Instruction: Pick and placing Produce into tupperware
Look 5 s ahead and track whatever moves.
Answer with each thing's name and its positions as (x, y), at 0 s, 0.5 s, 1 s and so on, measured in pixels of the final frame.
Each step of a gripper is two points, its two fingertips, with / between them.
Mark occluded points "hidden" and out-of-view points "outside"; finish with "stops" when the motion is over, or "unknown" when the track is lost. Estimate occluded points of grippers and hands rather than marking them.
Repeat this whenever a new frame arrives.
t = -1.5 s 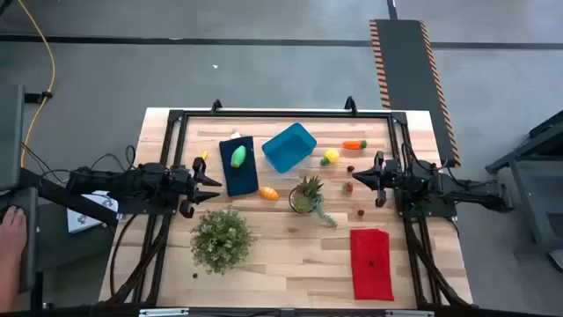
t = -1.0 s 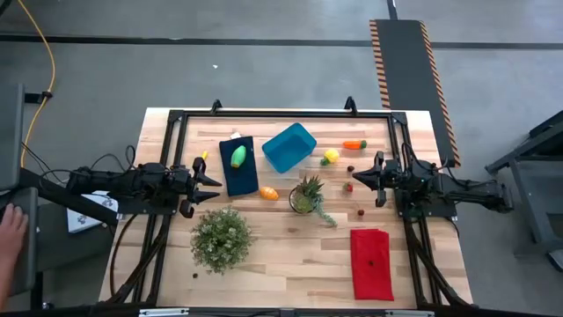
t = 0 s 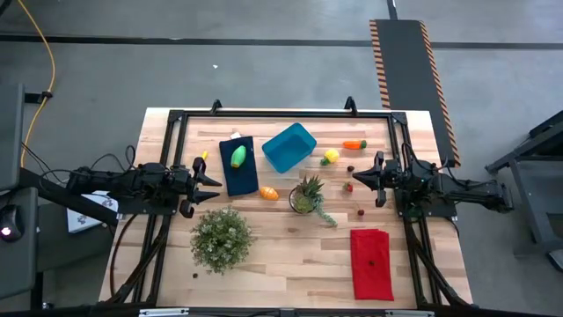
robot's right gripper: (351, 176)/(351, 176) (351, 175)/(351, 175) (351, 175)/(351, 175) (351, 176)/(351, 176) (351, 176)/(351, 176) (351, 176)/(351, 176) (352, 173)/(352, 173) (354, 164)/(354, 164) (361, 153)/(361, 153) (352, 155)/(352, 155) (353, 169)/(353, 169)

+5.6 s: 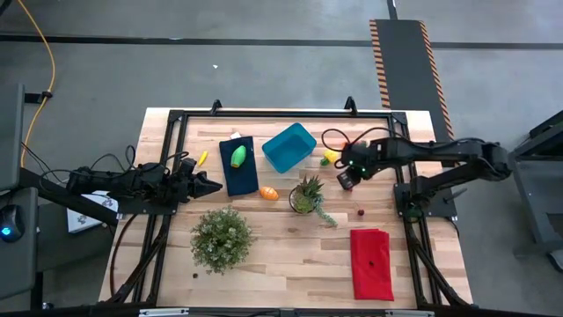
robot's right gripper: (349, 179)/(355, 175) (346, 186)/(353, 182) (346, 188)/(356, 180) (344, 189)/(355, 182) (346, 187)/(356, 179) (349, 189)/(357, 180) stops

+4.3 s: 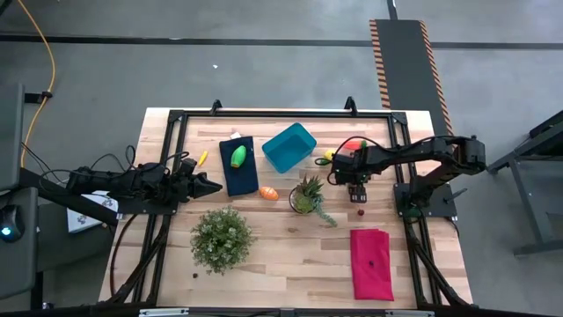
red strawberry: (348, 188) hidden hidden hidden (325, 173) (315, 163) (304, 143) (295, 124) hidden hidden hidden
robot's right gripper: (352, 190)/(353, 177) (352, 189)/(353, 180) (352, 189)/(352, 183) (345, 191)/(347, 184) (328, 179)/(330, 172) (313, 165)/(316, 158) (298, 148)/(301, 141) (296, 122)/(300, 116) (285, 124)/(289, 119) (287, 137)/(291, 132) (290, 146)/(294, 141)

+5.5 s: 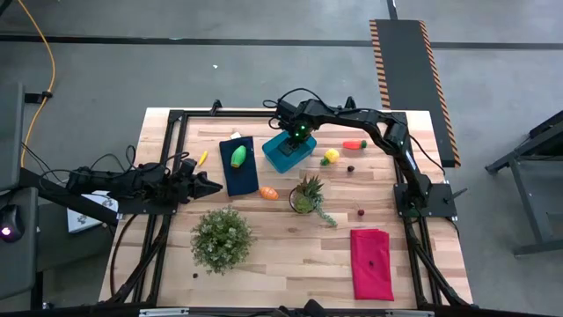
robot's right gripper: (291, 149)/(296, 144) (291, 149)/(296, 145) (291, 149)/(296, 144) (291, 150)/(297, 144) (291, 150)/(297, 144) (291, 152)/(298, 146) (288, 150)/(295, 145) (288, 151)/(295, 146) (285, 148)/(292, 143) (278, 137)/(285, 131) (282, 131)/(289, 124)

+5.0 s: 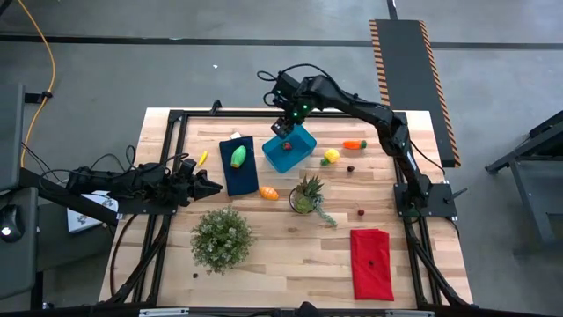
robot's left gripper: (222, 188)/(220, 191) (222, 188)/(220, 191) (222, 188)/(220, 191) (222, 188)/(220, 191) (222, 188)/(220, 191) (222, 188)/(220, 191) (222, 188)/(220, 191) (222, 181)/(221, 183) (222, 173)/(221, 175) stops
robot's right gripper: (282, 131)/(289, 124) (281, 139)/(288, 131) (286, 130)/(293, 121) (291, 137)/(298, 128) (302, 128)/(309, 118) (310, 132)/(317, 122) (337, 140)/(345, 134) (355, 147)/(364, 141) (358, 143)/(367, 138) (358, 133)/(367, 127) (358, 132)/(366, 126)

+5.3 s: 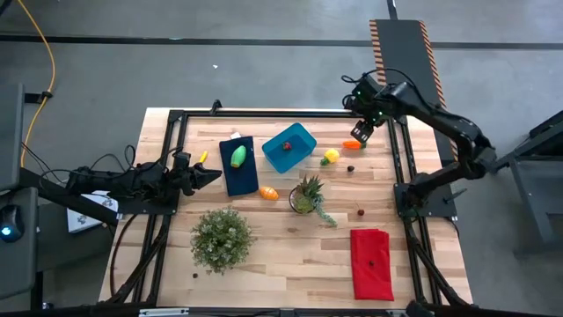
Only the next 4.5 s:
robot's right gripper: (362, 129)/(368, 121) (361, 132)/(365, 123) (358, 136)/(360, 127) (355, 140)/(357, 131) (357, 149)/(359, 140) (354, 149)/(356, 140) stops

